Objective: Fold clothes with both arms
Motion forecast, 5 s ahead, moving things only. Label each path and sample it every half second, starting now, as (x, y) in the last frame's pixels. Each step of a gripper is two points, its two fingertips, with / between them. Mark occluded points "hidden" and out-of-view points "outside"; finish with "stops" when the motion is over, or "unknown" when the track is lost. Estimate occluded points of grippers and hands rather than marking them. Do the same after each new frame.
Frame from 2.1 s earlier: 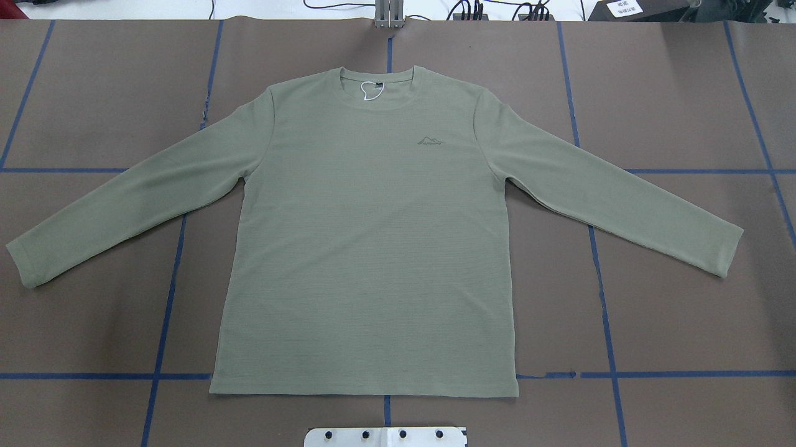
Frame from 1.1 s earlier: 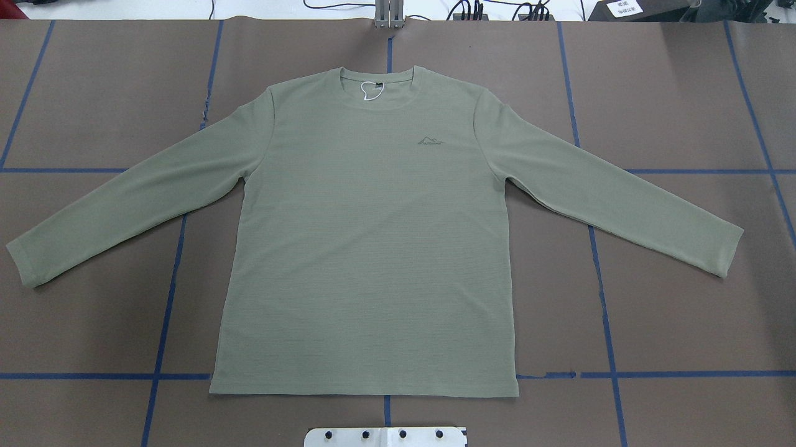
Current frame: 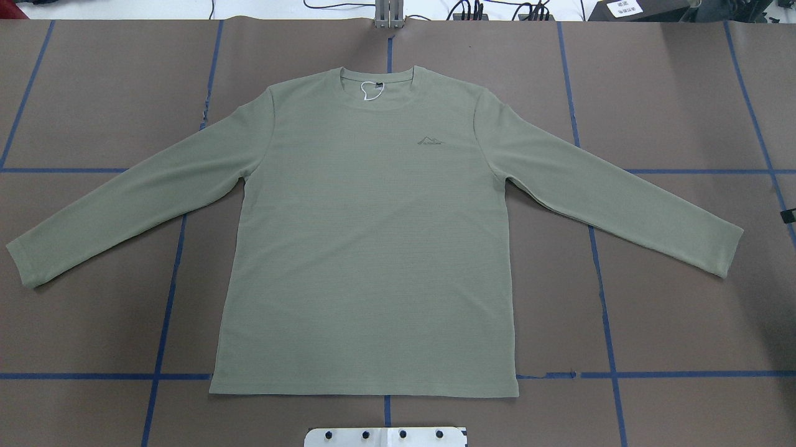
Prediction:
robot's right gripper: (783, 217)/outside (711, 238)/(750, 229) (709, 246)/(748, 238) (710, 251)/(749, 244) (717, 258)/(756, 251) (714, 256)/(753, 249) (715, 256)/(752, 249) (721, 255)/(739, 252) (729, 247)/(730, 247) (707, 224)/(708, 224) (627, 166)/(628, 166)

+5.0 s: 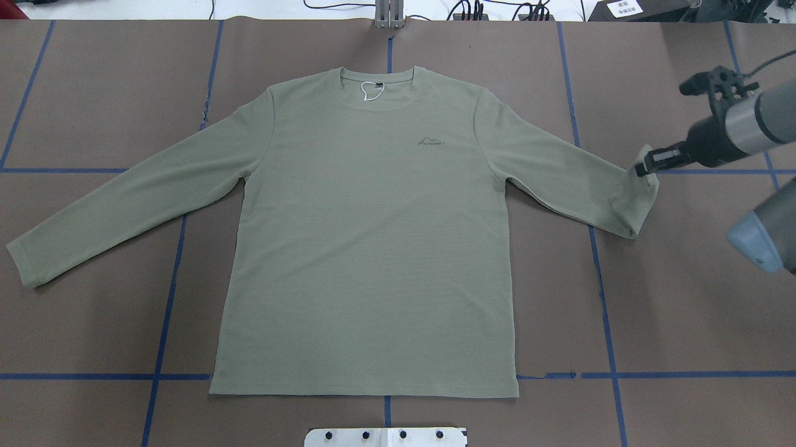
green long-sleeve shirt: (361, 227) (348, 227) (342, 228) stops
robot's right gripper: (637, 172)/(638, 172) (523, 129)/(524, 128) (404, 108)/(405, 108) (318, 134)/(320, 134) (278, 158)/(280, 158) (255, 179)/(256, 179) (255, 189)/(257, 188) (244, 183)/(258, 178) (222, 182)/(271, 171) (260, 173)/(307, 169) (344, 142)/(391, 143)

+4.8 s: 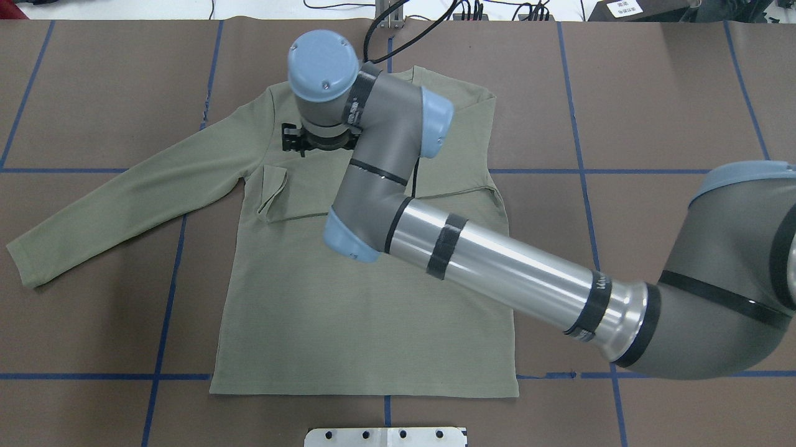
green long-sleeve shirt: (337, 231) (337, 231) (337, 231) (337, 231) (337, 231) (337, 231) (337, 231) (337, 231) (340, 231) (352, 232) (359, 233)
robot's left gripper: outside outside/(4, 185) outside/(28, 225) outside/(37, 249) outside/(35, 252) outside/(40, 254) outside/(39, 256) (23, 260)/(27, 259) (40, 255)/(42, 255) (114, 217)/(116, 217) (186, 148)/(188, 147)
robot's right gripper: (305, 153)/(352, 152) (423, 137)/(471, 133) (532, 136)/(581, 129) (550, 139)/(599, 131) (550, 139)/(599, 132) (551, 140)/(599, 132) (550, 139)/(599, 131) (551, 139)/(600, 131) (557, 143)/(606, 135) (575, 158)/(624, 151) (608, 183)/(658, 176)

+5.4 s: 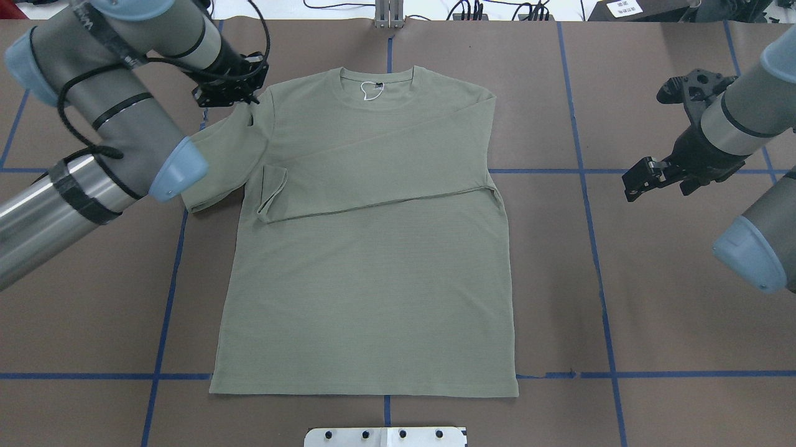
robot's left gripper: (253, 102)/(255, 101) (366, 62)/(367, 61) (465, 114)/(466, 113) (475, 145)/(477, 144) (490, 164)/(498, 158) (452, 166)/(491, 144) (367, 174)/(414, 157) (260, 197)/(311, 192) (165, 232)/(215, 236) (130, 250)/(176, 256) (131, 253)/(176, 258)
robot's right gripper: (628, 196)/(679, 190) (640, 204)/(692, 198) (648, 204)/(700, 199) (652, 202)/(704, 197) (650, 199)/(702, 194) (645, 196)/(698, 191) (618, 198)/(670, 195) (546, 237)/(596, 240) (494, 306)/(544, 311) (478, 346)/(528, 352) (476, 370)/(526, 376)

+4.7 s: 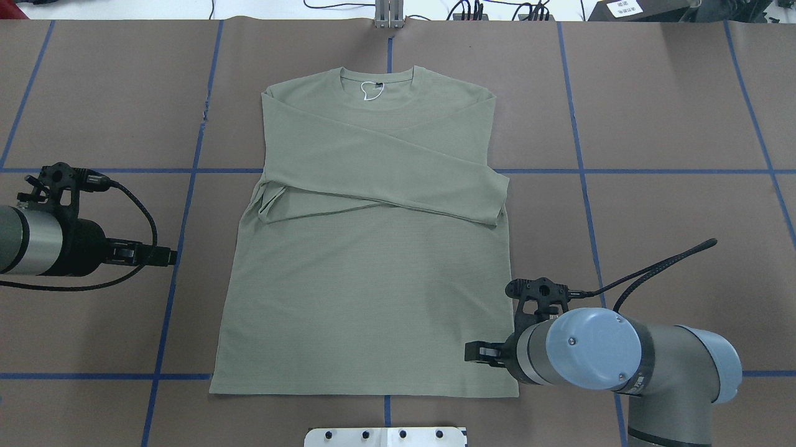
robot's left gripper: (130, 252)/(175, 257) (132, 253)/(177, 259) (138, 251)/(183, 257) (139, 251)/(184, 257) (139, 250)/(184, 256) (139, 250)/(184, 256) (138, 252)/(183, 256) (160, 301)/(207, 294) (194, 366)/(240, 356) (203, 375)/(244, 366) (204, 375)/(239, 367)
robot's right gripper: (478, 356)/(528, 362) (476, 374)/(526, 380) (481, 376)/(531, 382) (484, 375)/(530, 382) (495, 378)/(526, 382) (509, 380)/(517, 381) (506, 381)/(507, 381) (502, 380)/(503, 380) stops

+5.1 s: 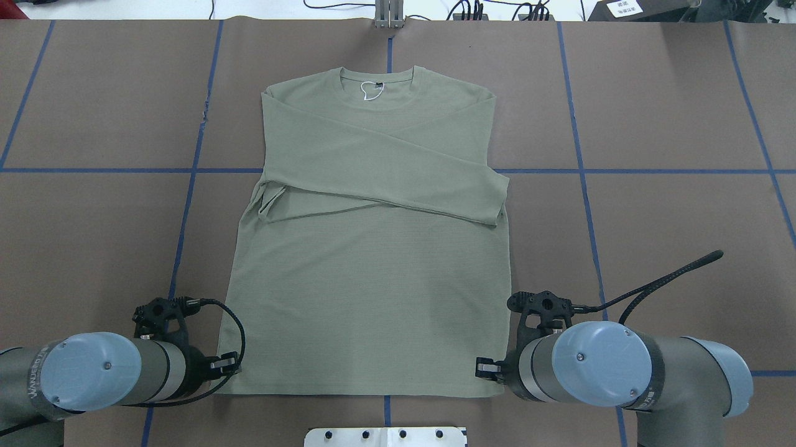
green long-sleeve shirt: (372, 238) (372, 238) (374, 240) (382, 258) (395, 286) (398, 277) (392, 238) (389, 214) (388, 204) (388, 199) (388, 195)
robot's left gripper: (207, 374)/(237, 367) (220, 373)/(221, 373) (225, 377)/(225, 377) (232, 402)/(233, 402) (221, 437)/(222, 437) (228, 425)/(229, 425) (221, 327)/(221, 327) (215, 251)/(216, 250) (232, 210)/(232, 210) (247, 183)/(248, 182) (243, 155)/(244, 155)
robot's right gripper: (499, 376)/(500, 376) (499, 376)/(500, 376) (503, 374)/(504, 374) (530, 389)/(531, 389) (575, 424)/(577, 424) (576, 389)/(577, 389) (557, 301)/(558, 301) (536, 201)/(537, 201) (528, 142)/(529, 142) (514, 111)/(515, 112) (512, 113)/(513, 113)

